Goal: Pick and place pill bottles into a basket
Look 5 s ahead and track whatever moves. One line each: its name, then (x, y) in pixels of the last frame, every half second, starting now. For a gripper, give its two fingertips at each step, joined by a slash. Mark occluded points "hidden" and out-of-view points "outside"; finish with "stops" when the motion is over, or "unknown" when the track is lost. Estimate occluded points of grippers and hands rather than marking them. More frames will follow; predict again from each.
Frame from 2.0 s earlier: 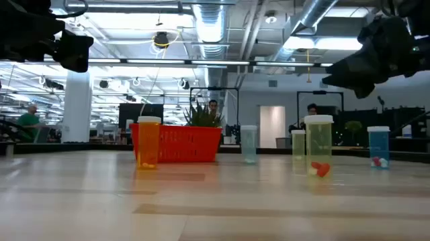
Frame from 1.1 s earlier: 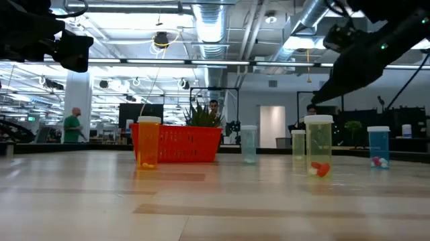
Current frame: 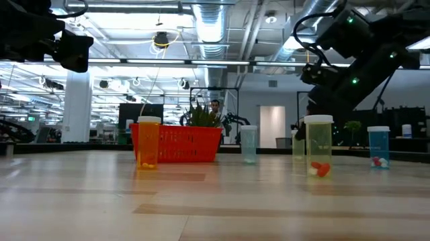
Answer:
small pale yellow pill bottle: (298, 145) (298, 145) (284, 131) (264, 117) (233, 115) (203, 114) (198, 117) (201, 135) (204, 141) stops
robot's right gripper: (295, 139)/(300, 138) (294, 147)/(299, 144) (289, 140)/(291, 139) (258, 104)/(260, 104) (221, 85)/(224, 87) (195, 110)/(198, 111) (196, 116)/(199, 116) (196, 117)/(201, 118) (195, 114)/(200, 115) (220, 102)/(223, 103) (248, 120)/(247, 118)

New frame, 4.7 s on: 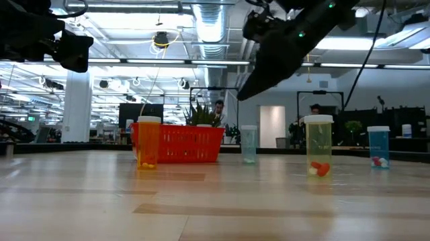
clear pale teal pill bottle: (249, 144) (249, 144) (249, 144) (244, 143) (238, 143) (234, 142) stops
robot's right gripper: (238, 99)/(239, 100) (248, 124)/(248, 122) (246, 128)/(244, 127) (244, 135)/(243, 134) (240, 132)/(240, 132) (222, 100)/(222, 101) (230, 104)/(229, 105) (238, 116)/(236, 116) (234, 137)/(232, 135) (230, 146)/(230, 142) (231, 144)/(231, 143)

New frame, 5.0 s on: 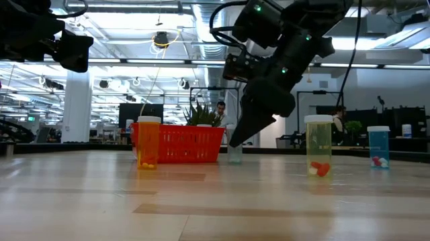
clear pale teal pill bottle: (234, 144) (215, 121) (195, 98) (177, 106) (175, 117) (182, 126) hidden hidden hidden hidden hidden
robot's right gripper: (231, 144)/(231, 143) (225, 79)/(225, 81) (193, 86)/(194, 88) (172, 110)/(174, 111) (167, 111)/(168, 112) (181, 122)/(183, 122) (186, 125)/(189, 126) (186, 125)/(190, 126) (182, 122)/(189, 125) (215, 78)/(214, 82) (303, 68)/(292, 72)

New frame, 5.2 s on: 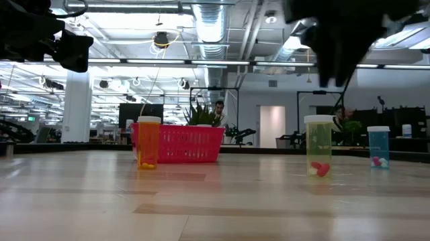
blue pill bottle: (379, 147) (379, 147) (379, 147) (376, 146) (323, 93) (263, 71) (210, 82) (202, 111) stops
robot's right gripper: (337, 88)/(323, 88) (380, 117)/(368, 114) (383, 142)/(372, 137) (378, 147)/(371, 145) (336, 104)/(332, 106) (244, 38)/(244, 43) (207, 79)/(208, 81) (199, 108)/(199, 109) (199, 112)/(198, 112) (198, 111)/(198, 112) (194, 105)/(193, 106)

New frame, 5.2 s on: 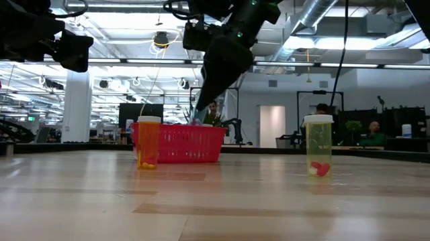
small pale yellow pill bottle: (206, 142) (206, 142) (206, 142) (236, 143) (243, 143) stops
blue pill bottle: (200, 111) (199, 109) (193, 125) hidden hidden hidden hidden hidden hidden hidden hidden
red plastic basket: (179, 143) (179, 143) (179, 143) (211, 144) (217, 144) stops
robot's right gripper: (198, 109)/(197, 109) (196, 107)/(195, 108) (192, 123)/(192, 122) (196, 127)/(194, 126) (193, 128)/(192, 127) (188, 111)/(186, 110) (235, 81)/(225, 88) (280, 65)/(261, 78) (302, 76)/(286, 84) (328, 118)/(310, 117) (316, 120)/(302, 120)

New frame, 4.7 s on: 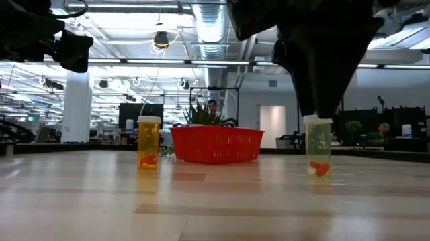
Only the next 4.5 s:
yellow bottle with red pills: (318, 146) (318, 146) (314, 146) (294, 129) (258, 87) (226, 89) (216, 105) (212, 113) (214, 125) (216, 136)
robot's right gripper: (325, 117)/(308, 117) (325, 139)/(309, 136) (324, 145)/(315, 143) (302, 143)/(296, 141) (259, 91)/(258, 93) (217, 91)/(219, 92) (214, 104)/(216, 105) (210, 113)/(212, 114) (213, 137)/(214, 138) (212, 135)/(214, 137)

